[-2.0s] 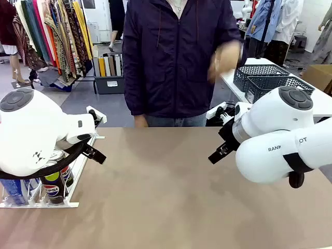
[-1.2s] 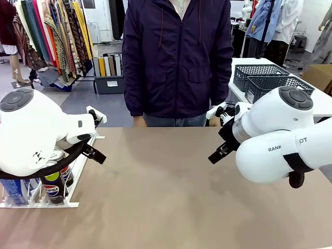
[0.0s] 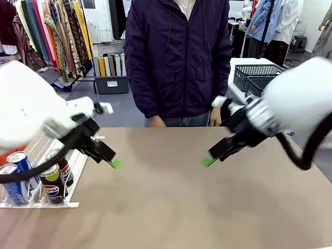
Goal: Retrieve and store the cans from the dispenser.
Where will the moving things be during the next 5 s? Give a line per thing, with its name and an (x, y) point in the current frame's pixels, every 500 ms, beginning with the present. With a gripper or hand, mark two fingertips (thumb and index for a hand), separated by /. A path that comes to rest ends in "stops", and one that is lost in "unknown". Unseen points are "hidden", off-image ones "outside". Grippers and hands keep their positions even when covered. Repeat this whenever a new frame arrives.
dark gray plastic basket: (280, 92) (280, 92) (280, 94) (277, 107) (259, 141) (252, 155) stops
hand on the left: (165, 127)/(161, 134) (240, 105)/(239, 114) (265, 92)/(272, 97) (250, 97)/(255, 104) (226, 116)/(225, 127) (190, 117)/(190, 125) (133, 127)/(130, 133) (132, 128)/(129, 134) (127, 129)/(123, 135) (134, 129)/(131, 135) (151, 129)/(148, 136)
hand on the right: (212, 125)/(215, 130) (246, 89)/(244, 99) (250, 80)/(254, 79) (254, 87)/(256, 84) (254, 113)/(260, 110) (231, 118)/(235, 121) (200, 126)/(203, 131) (193, 127)/(196, 133) (193, 127)/(196, 133) (196, 127)/(200, 133) (216, 126)/(219, 133)
robot's left gripper: (116, 166)/(100, 160) (7, 97)/(13, 116) outside outside outside (6, 142)/outside (34, 158)/(12, 154) (38, 159)/(13, 157) (57, 170)/(28, 171) (63, 170)/(35, 171) (65, 172)/(37, 172)
robot's right gripper: (221, 161)/(206, 165) (318, 117)/(329, 93) outside outside stops

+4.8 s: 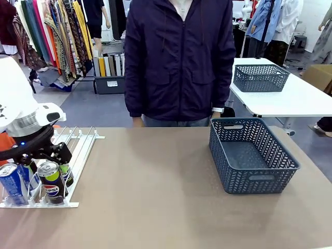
black Pepsi can: (52, 183) (52, 183) (51, 182) (50, 181) (23, 160) (3, 146) (22, 145) (109, 150) (163, 171) (164, 175) (164, 178)
black Pepsi can: (60, 168) (60, 168) (60, 169) (60, 169) (56, 177) (53, 183) stops
hand on the left: (144, 129)/(140, 136) (162, 129)/(159, 136) (153, 130)/(150, 136) (144, 130)/(140, 137) (143, 130)/(139, 137) (143, 130)/(139, 137) (143, 129)/(139, 136) (143, 129)/(140, 136) (143, 129)/(140, 136) (144, 129)/(141, 135) (145, 128)/(142, 135)
hand on the right: (211, 125)/(214, 132) (224, 128)/(227, 134) (217, 128)/(221, 134) (211, 129)/(215, 134) (210, 127)/(214, 133) (210, 126)/(214, 132) (210, 125)/(213, 132) (209, 125)/(213, 131) (208, 125)/(212, 131) (209, 126)/(213, 133) (210, 128)/(214, 134)
robot's left gripper: (64, 171)/(37, 171) (65, 173)/(37, 172) (61, 175)/(42, 175) (60, 175)/(42, 175) (32, 148)/(9, 149) (3, 129)/outside (8, 131)/outside (111, 140)/(91, 139) (174, 165)/(155, 160) (175, 175)/(158, 169) (176, 173)/(157, 167)

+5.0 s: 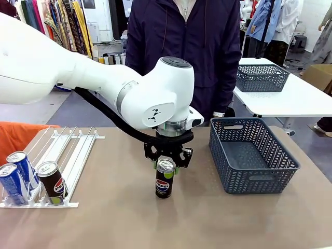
black Pepsi can: (164, 178) (164, 178) (163, 178) (165, 176) (185, 160) (248, 135) (248, 141) stops
hand on the left: (145, 128)/(142, 135) (148, 126)/(145, 131) (157, 130)/(151, 136) (172, 144)/(162, 151) (190, 146)/(185, 153) (249, 120)/(260, 122) (238, 114)/(245, 112) (195, 121)/(198, 123) (152, 128)/(150, 133) (133, 130)/(130, 137) (139, 129)/(135, 136)
hand on the right: (210, 128)/(214, 134) (208, 127)/(212, 133) (208, 126)/(212, 132) (211, 125)/(215, 132) (219, 124)/(223, 131) (228, 122)/(230, 128) (227, 122)/(229, 128) (216, 124)/(219, 130) (205, 126)/(209, 132) (201, 126)/(205, 132) (205, 125)/(208, 131)
robot's left gripper: (176, 173)/(157, 167) (176, 150)/(149, 146) (85, 99)/(61, 113) outside outside outside outside (37, 145)/(8, 152) (46, 154)/(17, 154) (54, 162)/(26, 159) (64, 176)/(38, 172)

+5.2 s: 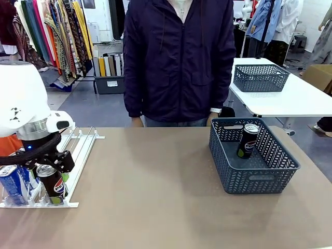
black Pepsi can: (53, 183) (53, 183) (53, 183) (46, 168) (22, 116) (33, 117) (96, 136) (152, 162) (164, 175) stops
hand on the left: (143, 129)/(140, 135) (147, 130)/(144, 137) (151, 131)/(148, 138) (153, 131)/(149, 138) (152, 130)/(149, 137) (151, 130)/(148, 136) (151, 130)/(148, 136) (152, 130)/(148, 136) (152, 130)/(148, 136) (154, 131)/(149, 138) (162, 138)/(152, 145)
hand on the right: (207, 125)/(211, 131) (213, 126)/(217, 132) (219, 128)/(224, 133) stops
robot's left gripper: (65, 180)/(38, 176) (65, 179)/(40, 175) (62, 179)/(44, 177) (59, 170)/(41, 168) (28, 103)/(5, 103) (30, 110)/(8, 110) (77, 122)/(58, 119) (163, 161)/(147, 155) (174, 176)/(158, 169) (172, 175)/(155, 167) (172, 153)/(147, 144)

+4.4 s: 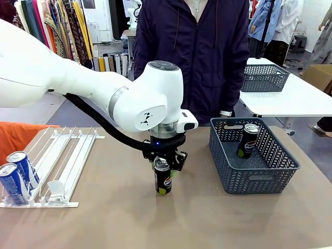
black Pepsi can: (163, 176) (163, 176) (163, 176) (168, 174) (191, 161) (215, 149) (229, 142) stops
hand on the left: (152, 130)/(148, 136) (160, 137)/(151, 143) (168, 143)/(154, 151) (178, 147)/(162, 153) (195, 135)/(187, 139) (213, 124)/(213, 126) (202, 120)/(205, 122) (150, 127)/(147, 133) (162, 127)/(160, 136) (192, 126)/(191, 137) (216, 122)/(217, 136)
hand on the right: (218, 127)/(223, 132) (218, 126)/(222, 131) (218, 125)/(221, 131) (217, 124)/(221, 130) (217, 124)/(221, 130) (217, 124)/(220, 130) (213, 124)/(217, 131) (205, 126)/(208, 132) (219, 125)/(224, 129) (239, 124)/(246, 125) (254, 121)/(263, 120)
robot's left gripper: (172, 175)/(156, 168) (174, 162)/(150, 153) (133, 113)/(104, 109) (36, 119)/(13, 136) (22, 127)/(5, 150) (23, 124)/(5, 146) (22, 125)/(3, 147) outside outside outside (11, 169)/outside

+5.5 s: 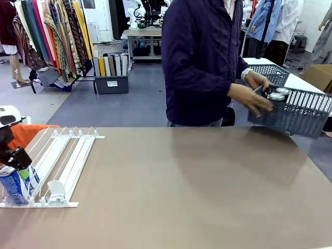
black Pepsi can: (279, 103) (275, 89) stops
black Pepsi can: (273, 108) (281, 94) stops
blue and white can: (14, 184) (14, 184) (15, 185) (11, 181) hidden hidden hidden (87, 150) (134, 167) (170, 180) (166, 181)
blue and white can: (24, 171) (24, 171) (24, 171) (24, 171) (19, 178) (15, 185) stops
dark gray plastic basket: (290, 110) (286, 95) stops
dark gray plastic basket: (261, 78) (261, 78) (261, 78) (261, 78) (261, 78) (261, 76) (263, 68) (265, 60) (266, 99) (269, 137) (269, 145)
hand on the left: (266, 100)/(273, 108) (279, 89)/(285, 94) (241, 104)/(240, 111) (164, 122)/(161, 128) (143, 129)/(139, 136) (167, 122)/(164, 130) (211, 91)/(212, 98) (256, 61)/(260, 67) (241, 85)/(243, 95) (230, 109)/(230, 123) (176, 117)/(175, 128)
hand on the right: (265, 89)/(271, 85) (257, 79)/(259, 76) (239, 95)/(241, 100) (209, 118)/(213, 124) (202, 126)/(206, 130) (212, 118)/(216, 120) (224, 85)/(228, 84) (236, 51)/(239, 49) (252, 80)/(259, 78) (266, 108)/(277, 105) (237, 119)/(244, 119)
robot's left gripper: (24, 177)/outside (28, 179)/(1, 177) (24, 180)/(5, 179) (21, 179)/(5, 179) outside outside outside (92, 144)/(76, 142) (188, 166)/(173, 159) (178, 181)/(164, 172) (174, 182)/(161, 173)

